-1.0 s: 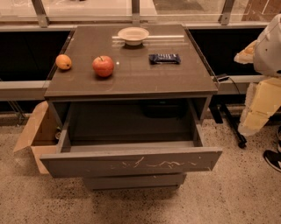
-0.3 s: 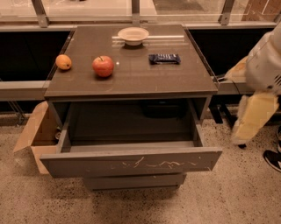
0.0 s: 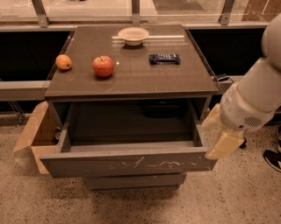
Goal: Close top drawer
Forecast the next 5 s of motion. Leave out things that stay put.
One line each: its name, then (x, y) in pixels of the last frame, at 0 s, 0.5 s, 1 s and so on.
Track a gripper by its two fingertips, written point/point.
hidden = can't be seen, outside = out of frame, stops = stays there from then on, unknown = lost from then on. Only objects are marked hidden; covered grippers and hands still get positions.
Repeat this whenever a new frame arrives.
gray drawer with scratched front: (131, 137) (131, 137) (131, 137) (131, 137) (131, 137) (131, 137) (131, 132) (131, 125) (131, 124) (131, 120) (131, 115)
robot gripper with yellow fingers: (202, 127)/(208, 157) (195, 153)/(197, 160) (195, 155)/(197, 160) (186, 163)/(187, 168) (176, 171)/(178, 175) (174, 169)/(176, 174) (176, 162)/(177, 175) (177, 154)/(179, 170) (180, 149)/(181, 153) (182, 141)/(184, 154) (184, 133)/(186, 155)

